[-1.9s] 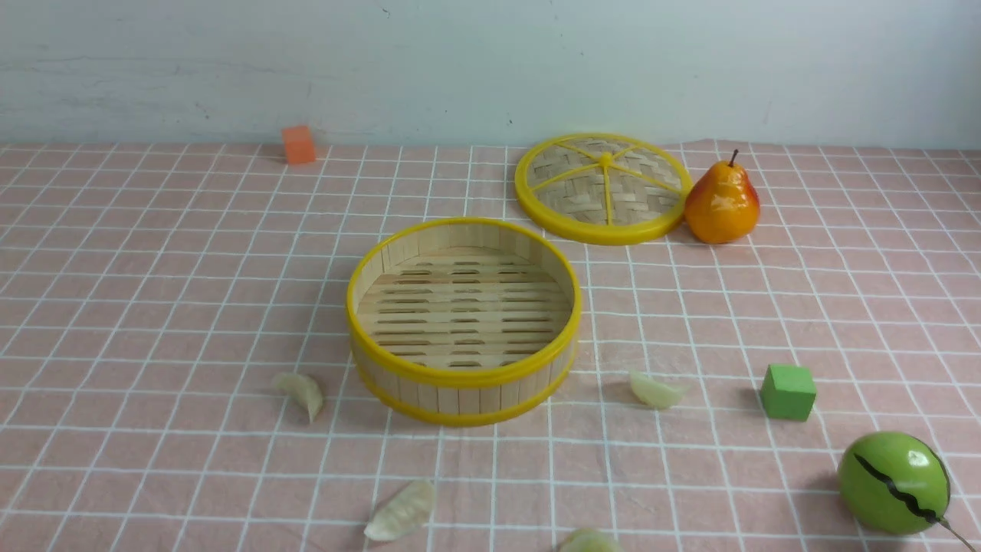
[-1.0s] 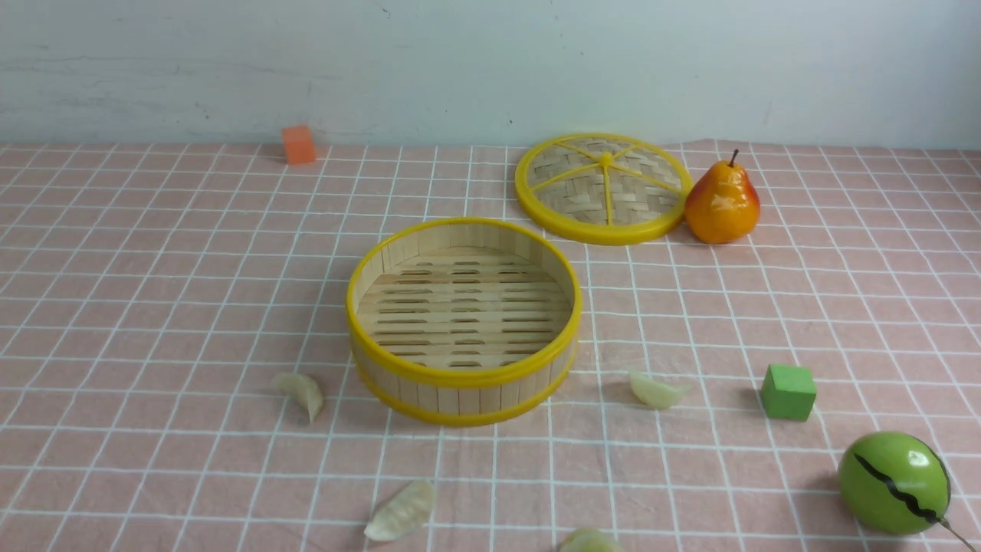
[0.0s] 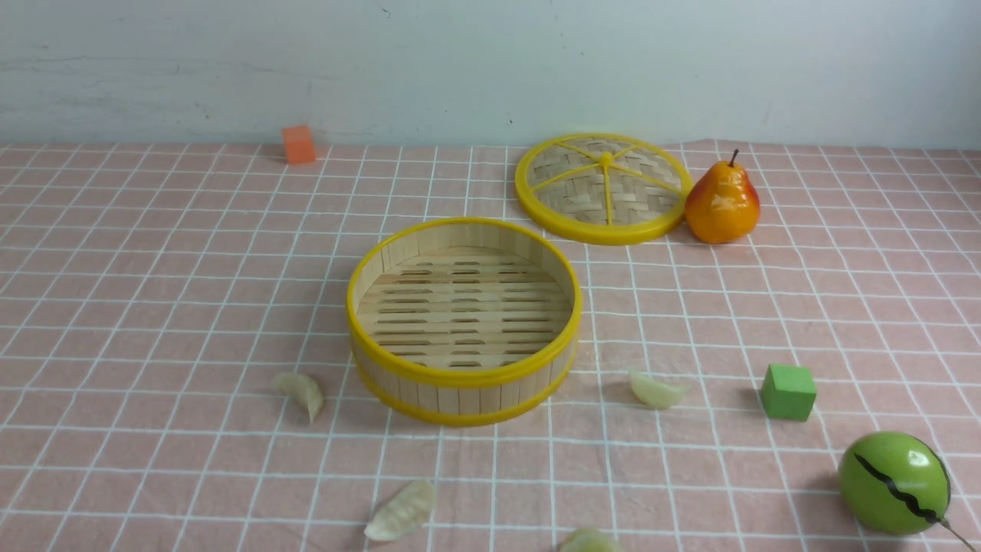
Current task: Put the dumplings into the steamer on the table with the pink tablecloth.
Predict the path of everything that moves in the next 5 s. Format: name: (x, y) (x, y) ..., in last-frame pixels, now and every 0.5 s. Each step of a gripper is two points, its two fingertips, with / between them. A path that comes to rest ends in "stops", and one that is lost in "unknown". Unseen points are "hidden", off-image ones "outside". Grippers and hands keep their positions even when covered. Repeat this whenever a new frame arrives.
white dumpling: (302, 394) (302, 394) (302, 394) (302, 394) (302, 394) (302, 394) (293, 416) (287, 433) (287, 434) (287, 434) (290, 375)
robot's left gripper: outside outside/(43, 543) (7, 521)/outside (11, 403)/(11, 402) (118, 354)/(120, 354) (226, 355)/(295, 347) (269, 394)/(323, 383) (286, 343)/(286, 343) (271, 371)/(271, 371) (260, 404)/(314, 412) (281, 434)/(304, 438)
robot's right gripper: outside outside outside outside (846, 530)/(846, 530) outside outside outside outside outside outside

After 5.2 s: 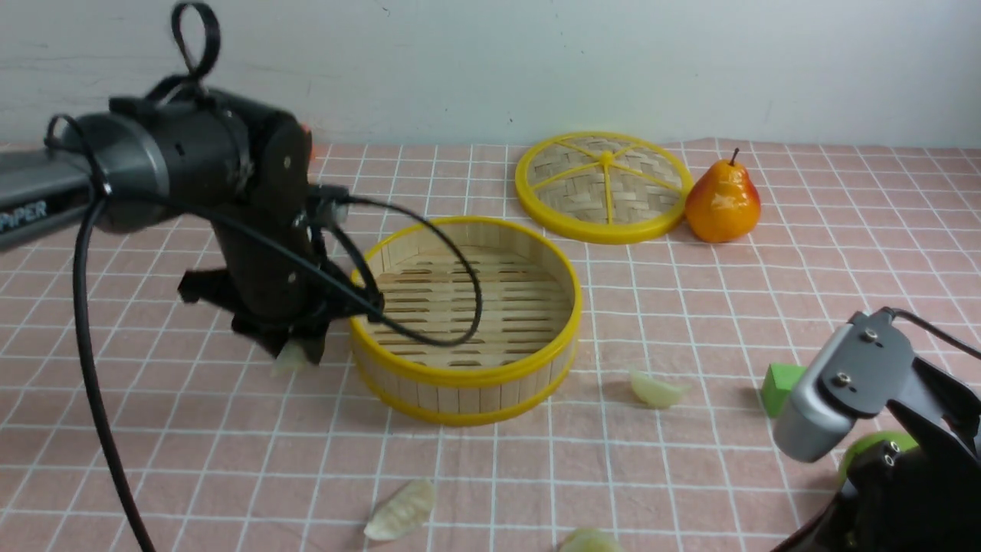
white dumpling: (291, 351) (394, 318) (497, 285) stops
white dumpling: (402, 511) (402, 511) (402, 511) (402, 511) (402, 511) (402, 511) (392, 516) (414, 419) (442, 285) stops
robot's left gripper: (292, 355)/(317, 359) (482, 214)/(506, 217) (498, 285)/(520, 288) (468, 237)/(521, 245) (393, 205)/(460, 224) (354, 446)/(405, 483) (380, 509)/(421, 546) (403, 491)/(429, 508) (429, 275)/(459, 280) (419, 300)/(457, 305) (390, 169)/(441, 172)
robot's right gripper: outside outside outside outside outside outside outside outside outside outside (755, 448)/(766, 428)

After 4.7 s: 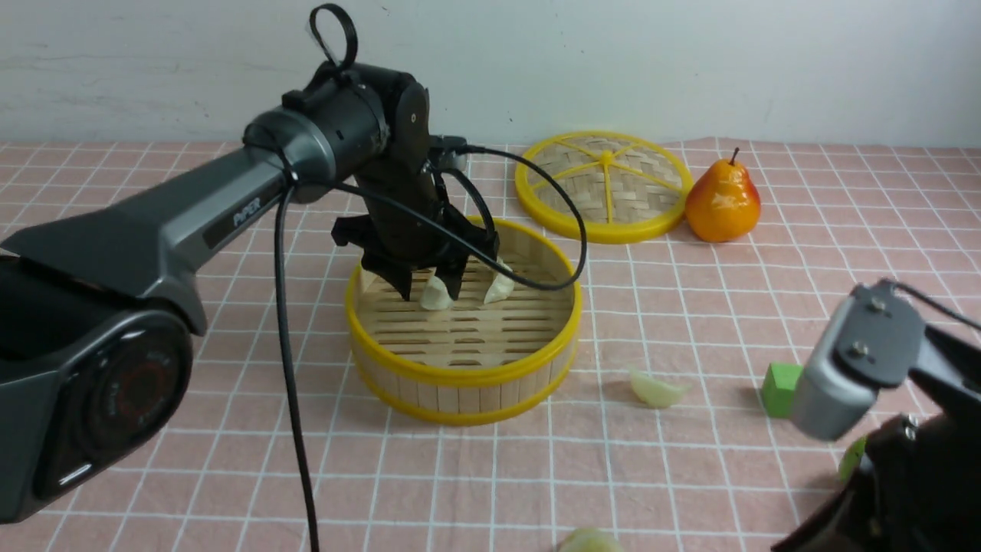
pale green dumpling: (590, 544) (590, 544) hidden hidden (550, 459) (463, 321) (458, 330) stops
pale green dumpling: (656, 391) hidden hidden hidden (656, 391) (656, 391) (656, 391) (656, 391) (656, 391) (648, 386) (595, 280)
robot's left gripper: (414, 282)/(459, 287) (346, 57)/(383, 57) (249, 125)/(249, 125) (127, 311)/(127, 311) (24, 376)/(24, 376) (41, 435)/(41, 435) (32, 430)/(32, 430) stops
robot's right gripper: outside (684, 445)/(696, 429) outside/(619, 490) outside/(587, 513) (535, 457)/(547, 433) (440, 325)/(460, 312) (441, 332)/(484, 307) (575, 185)/(622, 148) (631, 407)/(661, 367) (637, 413)/(654, 385) (564, 280)/(582, 260)

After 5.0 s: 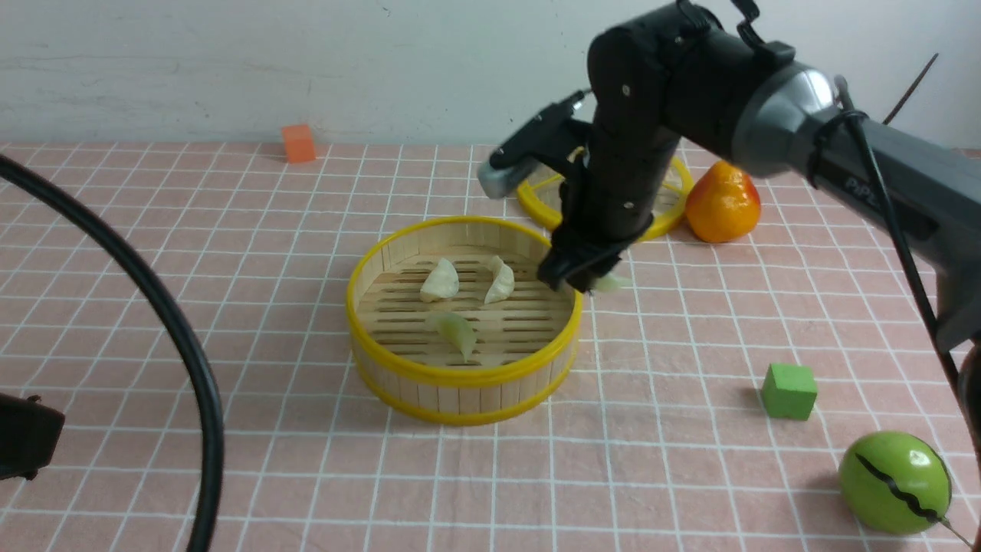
pale green dumpling: (598, 278) (554, 307) (517, 331) stops
robot's left gripper: (34, 426)/(37, 427) (34, 423)/(39, 425) outside outside outside outside outside outside outside outside outside
robot's right gripper: (574, 285)/(592, 265) (491, 325)/(511, 309) (508, 301)/(542, 278) (571, 72)/(581, 68) (804, 124)/(805, 123) (895, 368)/(897, 365) (904, 423)/(904, 423) outside outside stops

